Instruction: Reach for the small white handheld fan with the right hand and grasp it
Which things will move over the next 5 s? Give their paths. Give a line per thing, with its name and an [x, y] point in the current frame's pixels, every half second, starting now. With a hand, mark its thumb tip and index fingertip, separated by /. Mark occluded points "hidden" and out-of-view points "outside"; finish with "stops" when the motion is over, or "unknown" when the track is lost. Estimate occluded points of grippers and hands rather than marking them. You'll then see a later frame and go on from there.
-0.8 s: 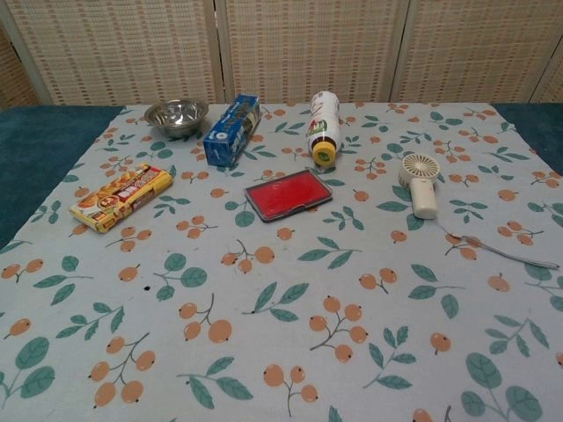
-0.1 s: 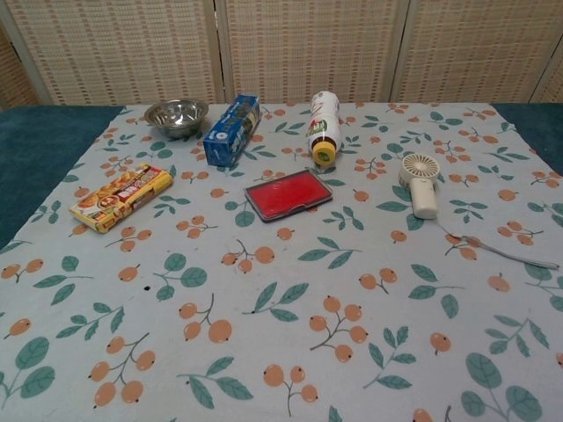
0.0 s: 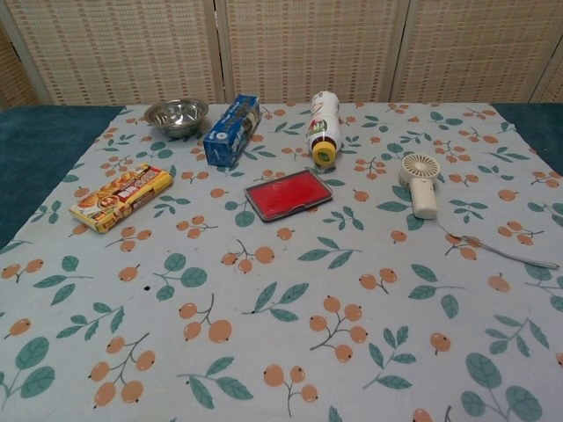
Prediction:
robot hand: outside [540, 196]/[489, 195] [509, 199]/[463, 188] [464, 199]/[427, 181] [450, 194]/[418, 178] [453, 192]/[423, 177] [456, 195]/[426, 180] [455, 195]/[425, 180] [453, 192]/[423, 176] [453, 195]/[425, 177] [456, 198]/[429, 177]

